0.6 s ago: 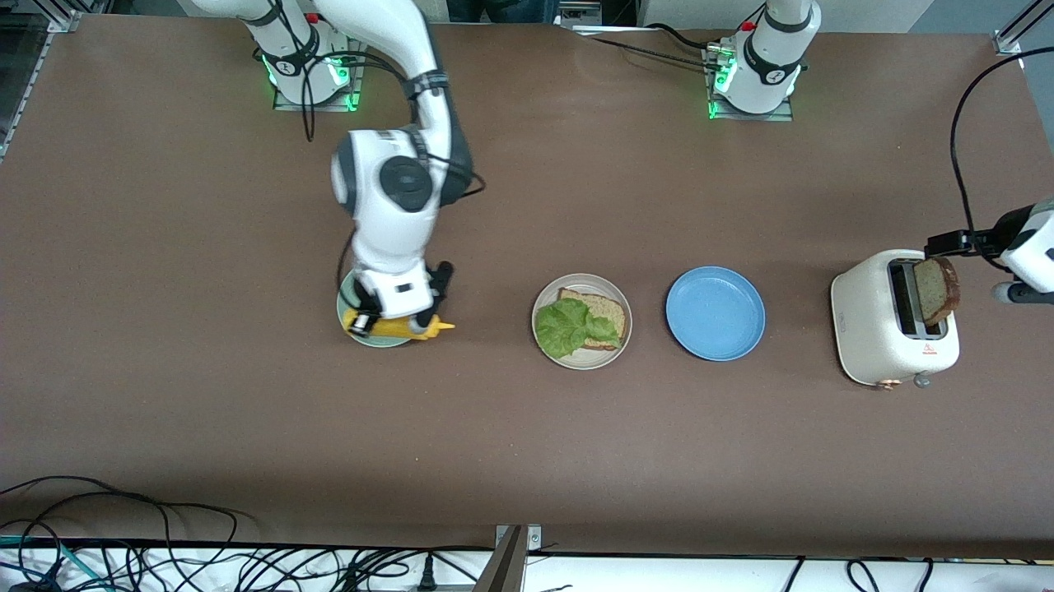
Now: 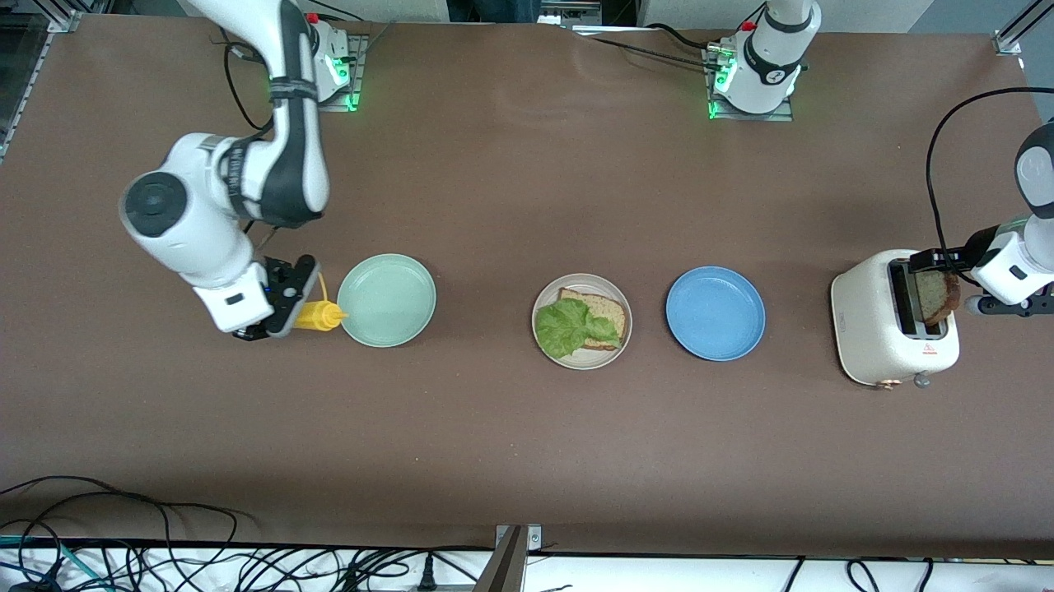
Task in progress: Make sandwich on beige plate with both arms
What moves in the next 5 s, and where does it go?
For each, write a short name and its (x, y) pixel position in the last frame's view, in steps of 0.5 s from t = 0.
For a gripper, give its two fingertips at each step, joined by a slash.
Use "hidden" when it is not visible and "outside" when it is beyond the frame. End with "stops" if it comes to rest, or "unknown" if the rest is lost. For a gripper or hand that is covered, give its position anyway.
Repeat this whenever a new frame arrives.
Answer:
yellow mustard bottle: (310, 316) (278, 303) (246, 290) (241, 287) (248, 287) stops
slice of bread: (937, 296) (945, 297) (952, 297) (877, 288) (757, 273) (660, 269) (613, 288) (574, 305) (580, 308) (587, 312) (588, 312)
robot's left gripper: (912, 267)/(955, 267) (920, 276)/(936, 276) (957, 279)/(965, 280) (937, 266)/(943, 267) (796, 258)/(801, 260) (668, 244)/(672, 246) (605, 281)/(608, 283) (590, 291)/(592, 293) (601, 297)/(604, 301) (615, 290)/(628, 312) (651, 268)/(674, 297)
robot's right gripper: (280, 328)/(287, 313) (251, 312)/(257, 298) (244, 298)/(249, 284) (263, 304)/(267, 290) (269, 305)/(272, 291) (274, 304)/(277, 292) (270, 312)/(277, 286) (251, 313)/(260, 286) (240, 311)/(249, 283) (194, 307)/(206, 273) (143, 325)/(156, 283)

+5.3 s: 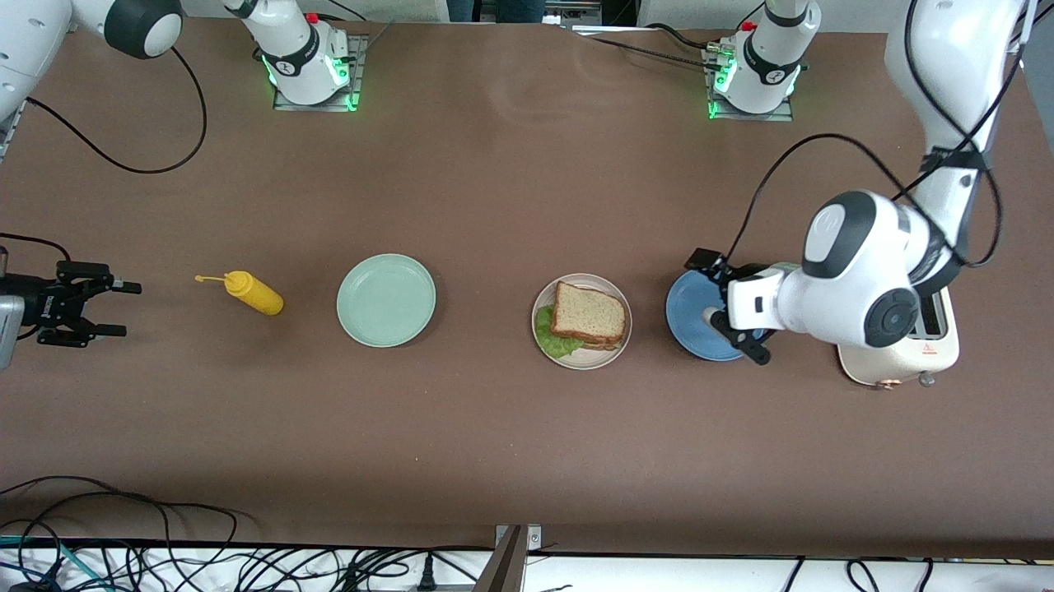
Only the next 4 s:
robot's left gripper: (688, 263)/(720, 292) (752, 242)/(807, 261) (834, 204)/(903, 214) (853, 186)/(921, 194) stops
robot's right gripper: (128, 329)/(142, 290) (108, 330)/(138, 298) (89, 285)/(146, 267) (131, 260)/(196, 255) (123, 244)/(185, 245) (135, 242)/(197, 242) stops

